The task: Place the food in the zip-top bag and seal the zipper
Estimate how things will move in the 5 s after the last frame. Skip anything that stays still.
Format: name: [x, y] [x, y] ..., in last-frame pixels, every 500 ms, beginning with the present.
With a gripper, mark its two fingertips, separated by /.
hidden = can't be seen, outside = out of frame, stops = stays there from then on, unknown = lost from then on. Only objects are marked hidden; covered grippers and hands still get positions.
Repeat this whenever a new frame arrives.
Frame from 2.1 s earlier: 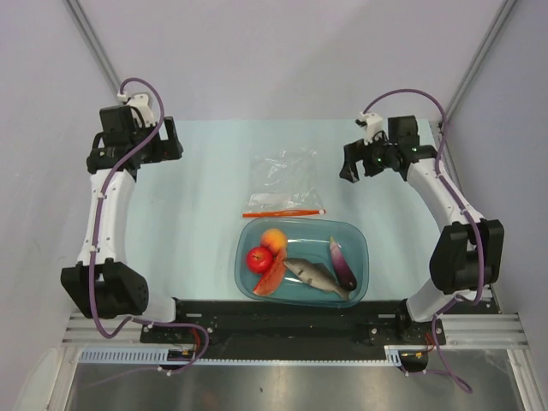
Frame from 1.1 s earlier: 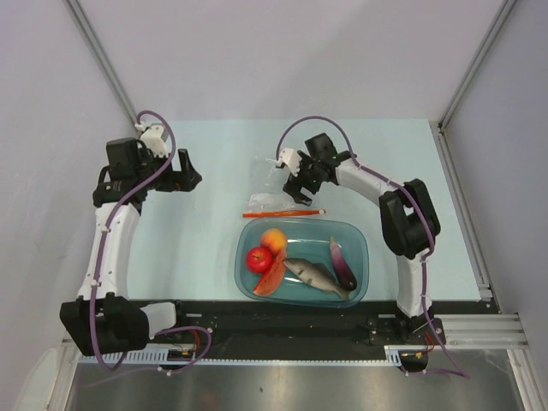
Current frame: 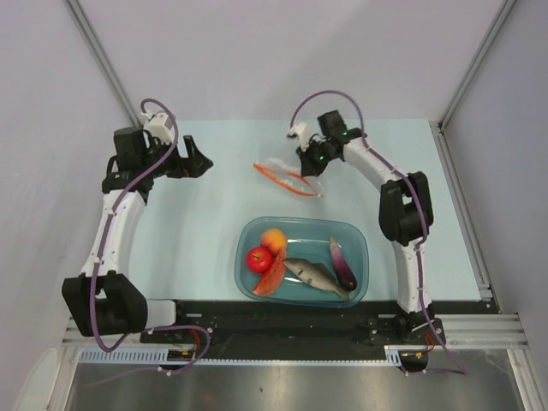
clear zip-top bag with orange zipper: [290, 176] [316, 144] [306, 156] [302, 163] [300, 164] [302, 164] [302, 165] [302, 165] [302, 165] [303, 163] [314, 173]
robot's left gripper: [189, 162]/[212, 163] [256, 168]/[273, 166] [286, 165]/[293, 162] [296, 163]/[296, 163] [298, 159]/[298, 159] [299, 161]/[299, 161] [299, 162]/[299, 162] [299, 162]/[299, 162] [299, 162]/[299, 162] [282, 169]/[282, 169] [272, 179]/[277, 178]
robot's right gripper: [303, 175]/[303, 175] [324, 148]/[324, 148] [316, 161]/[316, 161] [318, 158]/[328, 153] [299, 162]/[303, 157] [300, 168]/[304, 162] [302, 170]/[304, 169] [306, 167]/[309, 163] [299, 170]/[301, 167] [323, 154]/[323, 154] [340, 158]/[340, 158]

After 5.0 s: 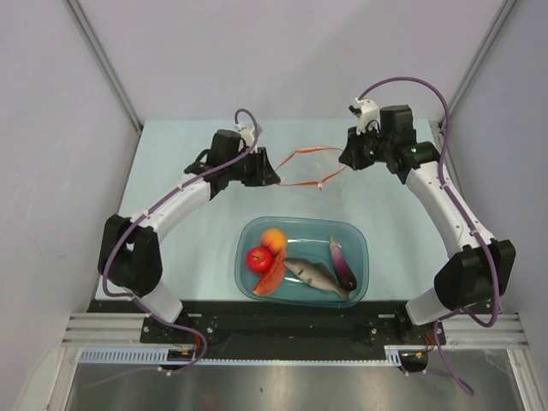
clear zip-top bag with orange zipper: [314, 174] [321, 176] [323, 175] [322, 176] [323, 177] [324, 178] [313, 191] [315, 198] [320, 199] [324, 191] [322, 185]
grey toy fish: [315, 277] [315, 277] hidden hidden hidden [319, 245] [322, 199] [325, 214] [324, 212] [323, 206] [321, 201]
robot's left gripper: [271, 180]/[280, 180] [273, 208]/[279, 230] [312, 266]/[301, 289] [330, 282]/[316, 300] [321, 288]/[319, 291] [320, 248]/[320, 248] [323, 206]/[323, 206] [321, 219]/[321, 219] [316, 206]/[316, 206] [320, 192]/[305, 219] [298, 201]/[294, 234]
robot's right gripper: [340, 159]/[340, 159] [340, 167]/[340, 167] [338, 168]/[338, 168] [336, 171]/[336, 171] [337, 174]/[337, 174] [336, 172]/[336, 172] [321, 187]/[321, 187] [327, 192]/[327, 192] [324, 199]/[324, 199] [323, 190]/[323, 190] [333, 168]/[333, 168]

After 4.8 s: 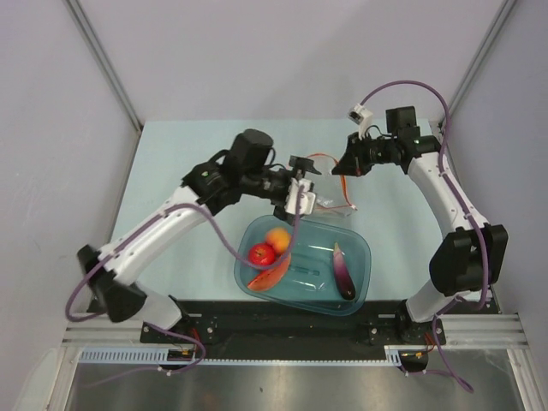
watermelon slice: [271, 273] [271, 273] [271, 273] [276, 268] [281, 263] [280, 265] [280, 265] [281, 266] hidden [321, 172] [323, 184]
orange peach: [277, 240] [277, 240] [278, 240] [287, 235] [296, 231] stops
red tomato: [261, 256] [261, 256] hidden hidden hidden hidden hidden hidden [274, 227] stops
robot's left gripper: [320, 177]/[311, 212] [282, 241]/[283, 262] [272, 269]/[274, 282] [284, 271]/[285, 282] [275, 266]/[277, 275] [290, 241]/[285, 269] [299, 252]/[286, 271] [297, 260]/[290, 268] [324, 185]/[320, 198] [335, 170]/[334, 182] [325, 163]/[319, 193]

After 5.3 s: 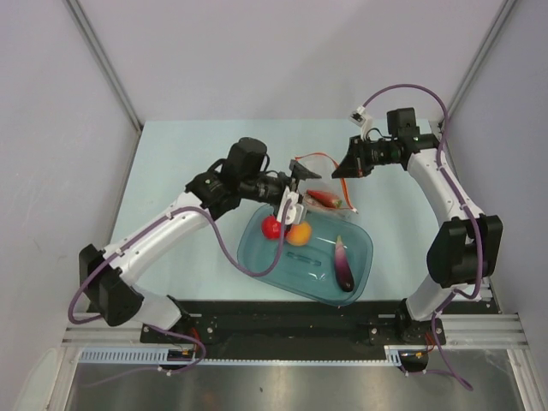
purple eggplant: [343, 266] [343, 266] [343, 266] [341, 267] [340, 222] [334, 192] [323, 191] [317, 194] stops
orange peach: [297, 232] [297, 232] [297, 232] [297, 232] [297, 232] [297, 232] [297, 232] [297, 232] [297, 233] [305, 237] [316, 241]
robot's left gripper: [322, 181]/[312, 213] [345, 238]/[326, 258] [349, 269]/[328, 281] [340, 273]/[330, 278] [348, 219]/[337, 230] [343, 188]/[337, 200] [331, 178]/[319, 205] [292, 191]/[287, 223] [292, 210]/[288, 238] [299, 227]/[294, 253] [308, 229]/[302, 256]

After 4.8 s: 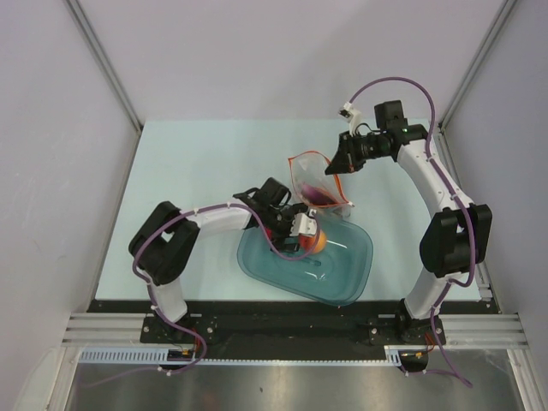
orange peach: [313, 241] [319, 242] [329, 244] [336, 247] [338, 249] [338, 232] [333, 180] [320, 190] [311, 196] stops
red tomato: [274, 227] [274, 227] hidden hidden hidden hidden [274, 227] [274, 227] [274, 227] [276, 229] [291, 209]
robot's left gripper: [301, 226]/[295, 252] [317, 229]/[312, 257] [322, 234]/[319, 261] [326, 232]/[326, 259] [338, 238]/[338, 264] [338, 228]/[336, 255] [327, 165]/[334, 191] [303, 165]/[314, 193] [281, 198]/[285, 228] [278, 218]/[277, 244] [293, 202]/[292, 222]

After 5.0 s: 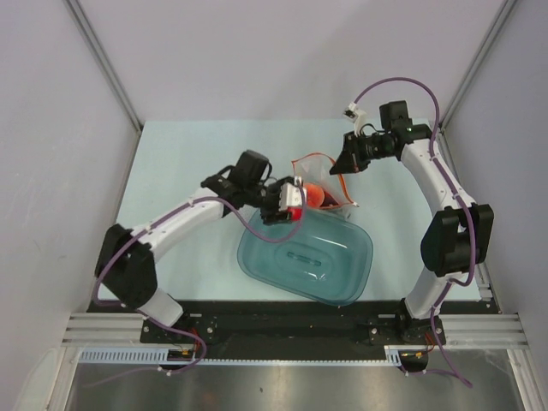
red tomato: [291, 208] [329, 180] [330, 198] [335, 202] [335, 201] [330, 200] [328, 197] [328, 193] stops
robot's left gripper: [293, 202]/[292, 222] [329, 176]/[329, 198] [336, 182]/[336, 213] [323, 194]/[315, 224] [320, 211]/[320, 211] [314, 193]/[314, 193] [315, 192]/[315, 192] [317, 188]/[317, 188] [319, 182]/[319, 188] [348, 177]/[346, 198] [355, 184]/[353, 195]
robot's right gripper: [330, 172]/[330, 172] [327, 169]/[327, 169] [326, 169]/[326, 169] [325, 170]/[325, 170] [327, 177]/[337, 168] [362, 184]/[377, 161] [353, 201]/[363, 183] [350, 195]/[355, 184] [353, 188]/[353, 188] stops

